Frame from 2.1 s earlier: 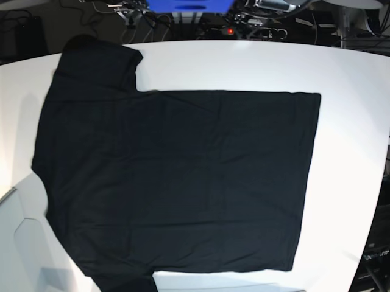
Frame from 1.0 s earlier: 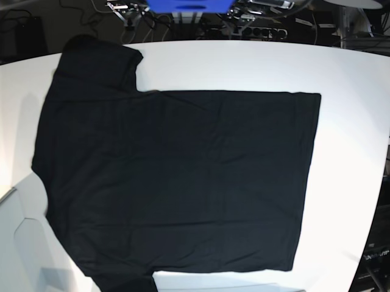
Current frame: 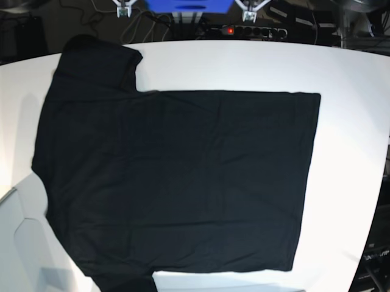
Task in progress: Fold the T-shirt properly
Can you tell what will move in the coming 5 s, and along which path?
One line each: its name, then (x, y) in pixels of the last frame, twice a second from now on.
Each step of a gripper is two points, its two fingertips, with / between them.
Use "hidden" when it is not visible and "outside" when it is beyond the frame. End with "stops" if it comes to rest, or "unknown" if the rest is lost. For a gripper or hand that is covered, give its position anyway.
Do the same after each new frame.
robot's left gripper: (244, 3)/(244, 3) outside (286, 42)/(282, 41) (324, 83)/(309, 87) (327, 97)/(314, 103) (315, 100)/(301, 104) (320, 91)/(308, 95) (321, 94)/(306, 98) (318, 95)/(310, 97) (313, 96)/(313, 96) (314, 95)/(313, 95)
robot's right gripper: (132, 0)/(132, 0) (109, 6)/(108, 6) (89, 43)/(88, 44) (101, 64)/(85, 67) (102, 68)/(86, 71) (101, 68)/(85, 71) (96, 74)/(80, 77) (85, 77)/(69, 79) (85, 77)/(69, 79) (67, 82)/(51, 83) (64, 77)/(47, 76)

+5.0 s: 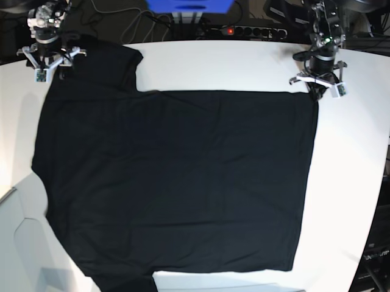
black T-shirt: (169, 173) (169, 173) (169, 171) (170, 171) (172, 178) (173, 189) (174, 200) (176, 207) stops
robot's left gripper: (314, 95)/(313, 95) (314, 95)/(313, 95) (314, 96)/(314, 96) (329, 99)/(328, 99) (333, 121)/(332, 121) (338, 156)/(337, 156) (323, 172)/(323, 172) (327, 178)/(326, 178) (327, 177)/(326, 178) (328, 176)/(324, 178) (330, 159)/(309, 166)
robot's right gripper: (64, 77)/(47, 76) (77, 80)/(68, 81) (54, 81)/(53, 81) (50, 94)/(49, 94) (46, 122)/(45, 122) (58, 167)/(57, 167) (60, 196)/(59, 196) (70, 213)/(69, 213) (75, 216)/(74, 216) (77, 216)/(73, 217) (84, 202)/(66, 207)

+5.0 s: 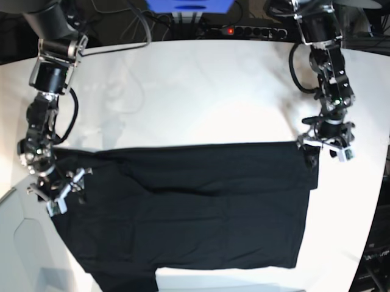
black T-shirt: (176, 207) (176, 207) (176, 207) (176, 207) (175, 206) (174, 205) (174, 205) (174, 205) (174, 200) (170, 186) (169, 190)
robot's left gripper: (330, 159)/(309, 166) (320, 147)/(300, 156) (311, 153)/(302, 157) (306, 156)/(305, 156) (307, 155)/(306, 156) (307, 155)/(306, 156) (307, 155)/(306, 156) (307, 155)/(306, 155) (307, 150)/(306, 151) (309, 142)/(308, 143) (315, 152)/(314, 152)
robot's right gripper: (84, 202)/(66, 207) (73, 186)/(54, 190) (50, 166)/(33, 167) (54, 164)/(40, 164) (47, 165)/(46, 165) (34, 166)/(33, 166) (39, 165)/(30, 164) (44, 155)/(30, 153) (39, 153)/(38, 153) (27, 145)/(25, 145) (21, 161)/(19, 161)

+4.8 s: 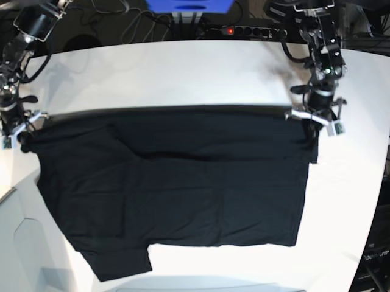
black T-shirt: (169, 181) (170, 202) (170, 192) (168, 164) (167, 144) (166, 137) (167, 132) stops
robot's left gripper: (310, 137)/(309, 137) (320, 176)/(319, 176) (325, 142)/(324, 142) (315, 103)/(314, 103) (309, 80)/(308, 80) (308, 71)/(308, 72) (309, 64)/(306, 65) (328, 67)/(314, 72) (355, 107)/(342, 115) (345, 168)/(331, 176) (328, 179)/(314, 185)
robot's right gripper: (26, 142)/(25, 142) (18, 200)/(16, 200) (22, 159)/(20, 160) (26, 104)/(24, 104) (25, 85)/(24, 86) (27, 76)/(25, 76) (28, 76)/(24, 76) (23, 87)/(9, 88) (38, 153)/(23, 155) (73, 211)/(60, 212) (64, 205)/(52, 202)

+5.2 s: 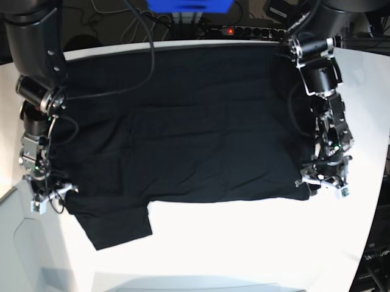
black T-shirt: (168, 131) (168, 131) (168, 131) (167, 131) (167, 131) (164, 120) (162, 110) stops
robot's left gripper: (325, 186)/(311, 193) (315, 185)/(301, 190) (312, 185)/(298, 190) (305, 186)/(304, 186) (306, 189)/(305, 189) (313, 160)/(313, 160) (307, 133)/(306, 133) (305, 131)/(304, 131) stops
robot's right gripper: (65, 204)/(53, 201) (69, 199)/(57, 196) (69, 199)/(58, 196) (71, 198)/(69, 198) (58, 207)/(56, 207) (44, 186)/(42, 186) (41, 160)/(39, 160) outside (67, 187)/(52, 189) (68, 179)/(53, 181) (61, 181)/(60, 181)

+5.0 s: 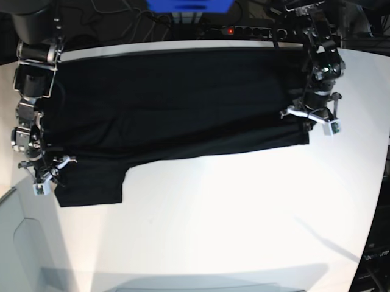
black T-shirt: (161, 111) (161, 110) (169, 106) (168, 101) (169, 98) (169, 95) stops
robot's left gripper: (304, 131)/(304, 131) (305, 130)/(304, 130) (312, 140)/(311, 140) (312, 134)/(311, 135) (325, 123)/(324, 123) (319, 110)/(318, 110) (320, 110)/(319, 111) (316, 97)/(315, 97) (312, 86)/(311, 86) (317, 80)/(305, 84) (318, 78)/(304, 84)
robot's right gripper: (61, 181)/(60, 181) (40, 185)/(39, 186) (45, 157)/(44, 157) (29, 138)/(28, 138) (36, 121)/(35, 121) (35, 120)/(34, 120) (36, 108)/(35, 108) (40, 102)/(39, 102) (41, 105)/(38, 105) (32, 111)/(18, 112) (59, 107)/(46, 108)

